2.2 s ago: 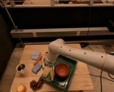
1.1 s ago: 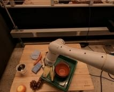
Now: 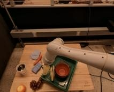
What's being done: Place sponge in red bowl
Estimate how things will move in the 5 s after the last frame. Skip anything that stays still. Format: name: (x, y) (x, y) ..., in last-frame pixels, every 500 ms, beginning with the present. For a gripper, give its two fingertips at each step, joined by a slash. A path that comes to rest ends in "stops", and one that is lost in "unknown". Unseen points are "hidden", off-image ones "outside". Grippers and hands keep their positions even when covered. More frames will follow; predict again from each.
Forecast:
blue rectangular sponge: (37, 68) (37, 68) (37, 68) (37, 68) (37, 68) (37, 68) (37, 68) (37, 68) (39, 64) (44, 62) (49, 65)
robot's right gripper: (44, 60)/(45, 74) (36, 57)/(40, 69) (35, 57)/(40, 69) (31, 63)/(36, 74) (30, 66)/(35, 76) (33, 67)/(37, 77) (34, 69)/(36, 76) (35, 70)/(36, 71) (36, 65)/(37, 66) (43, 64)/(44, 64) (48, 68)/(48, 69)

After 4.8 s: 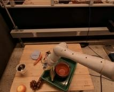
blue rectangular sponge: (47, 64) (52, 66) (58, 68) (59, 68) (59, 68) (59, 68) (59, 68) (59, 68) (59, 68) (59, 68) (61, 71)
robot's right gripper: (46, 67)/(46, 68) (50, 69)/(51, 69) (57, 70)/(57, 71) (57, 67)/(58, 73) (57, 67)/(58, 74) (57, 67)/(58, 74) (57, 67)/(58, 74) (58, 70)/(58, 70) (57, 67)/(58, 74) (57, 64)/(59, 77) (57, 64)/(59, 77)

